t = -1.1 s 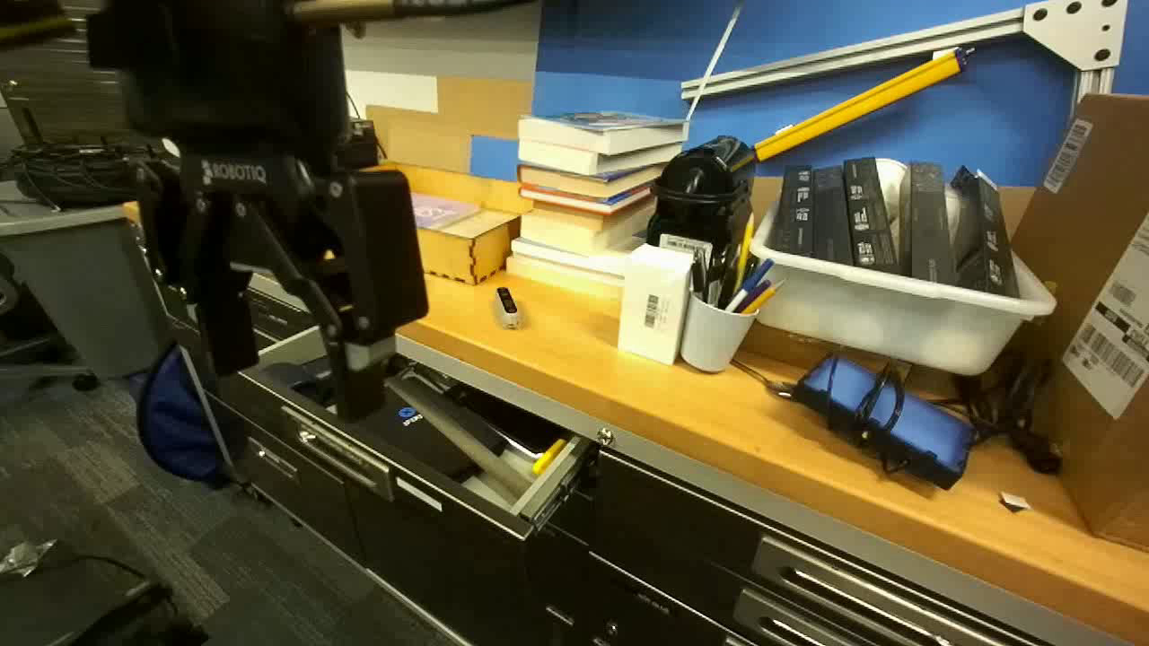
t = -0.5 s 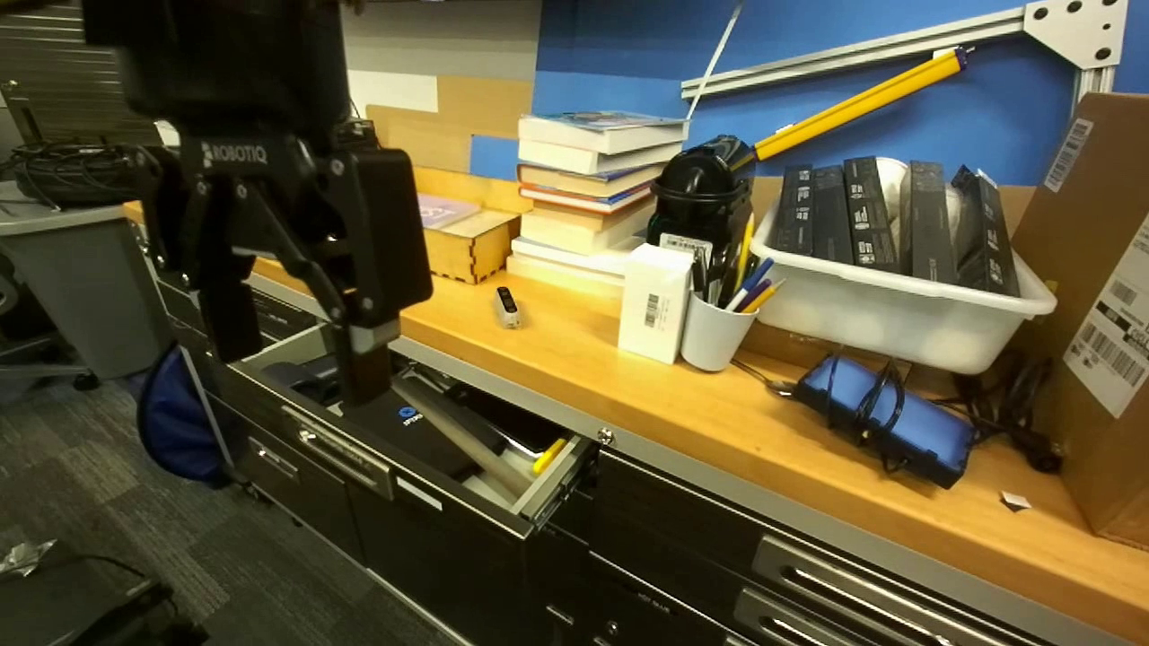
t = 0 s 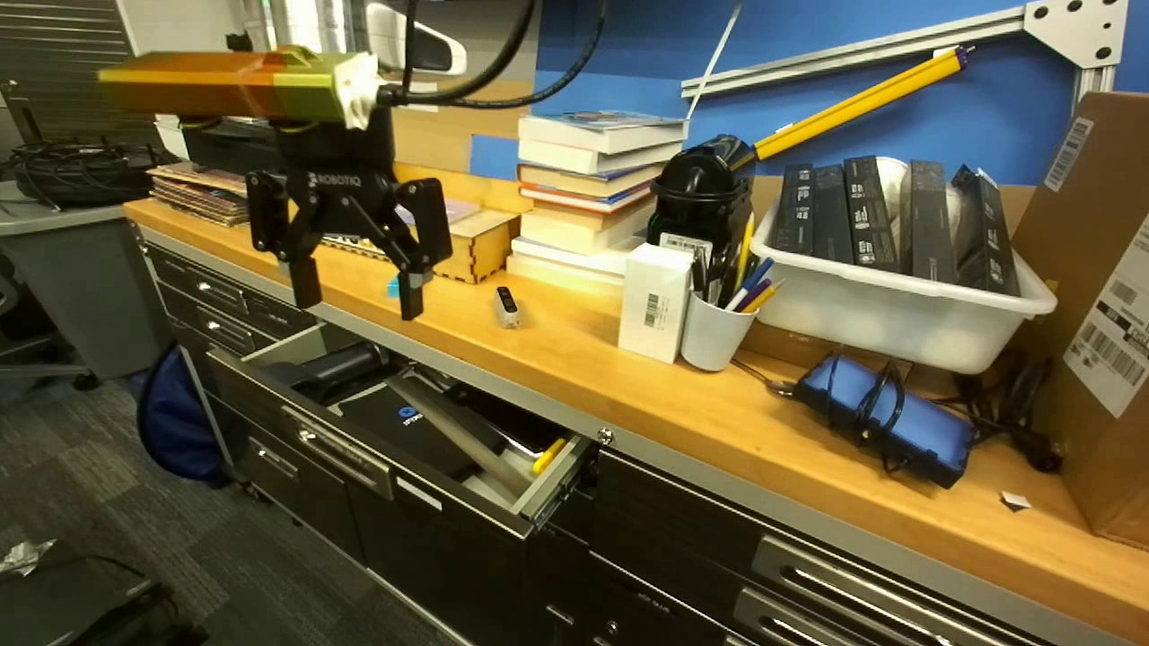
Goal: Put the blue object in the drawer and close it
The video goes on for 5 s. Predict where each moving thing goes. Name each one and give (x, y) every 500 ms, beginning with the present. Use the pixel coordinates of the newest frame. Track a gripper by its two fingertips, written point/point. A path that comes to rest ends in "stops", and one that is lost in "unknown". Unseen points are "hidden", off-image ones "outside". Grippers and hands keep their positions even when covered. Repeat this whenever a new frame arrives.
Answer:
blue toy block: (406, 284) (406, 284) (406, 284) (406, 284) (412, 286) (424, 295) (400, 354) (402, 399) (417, 429) hidden hidden
gripper: (413, 318)/(316, 309) (415, 285)/(342, 282) (417, 282)/(359, 278) (426, 288)/(371, 286) (424, 290)/(387, 289) (433, 298)/(412, 298) (411, 364)/(383, 363) (413, 403)/(385, 398) (416, 435)/(347, 419) (390, 515)/(320, 483) (395, 509)/(344, 480)

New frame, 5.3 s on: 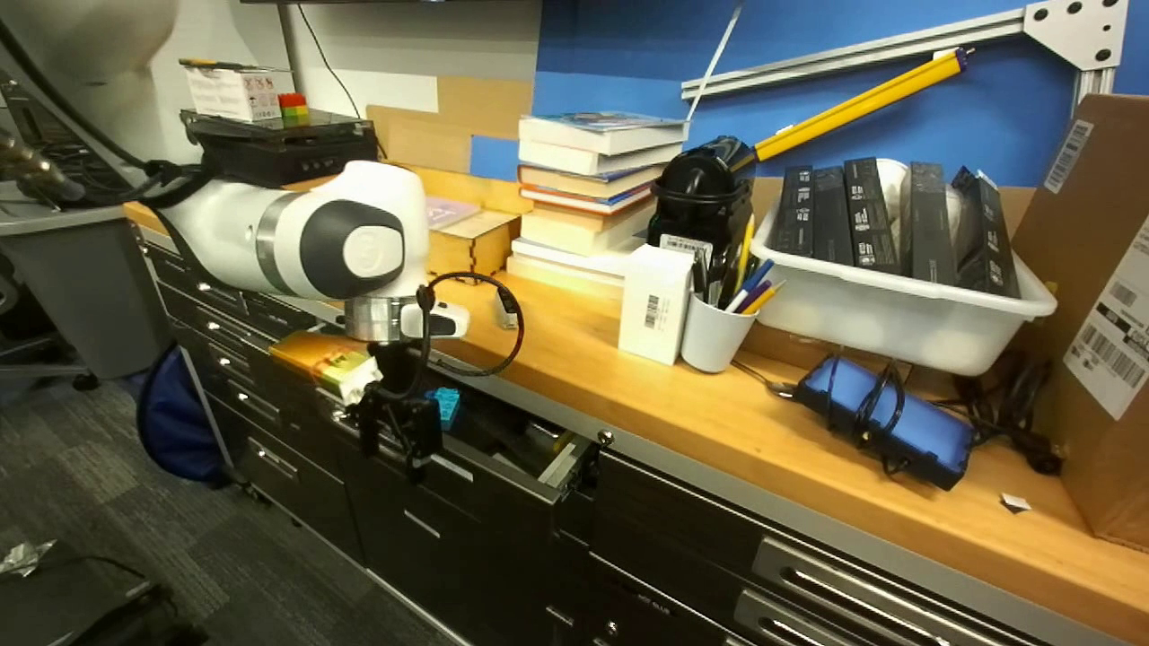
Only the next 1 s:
black drawer with metal handle: (431, 436) (453, 434) (460, 431)
gripper: (414, 482)/(370, 458) (459, 437)/(422, 425) (473, 421)/(444, 414)

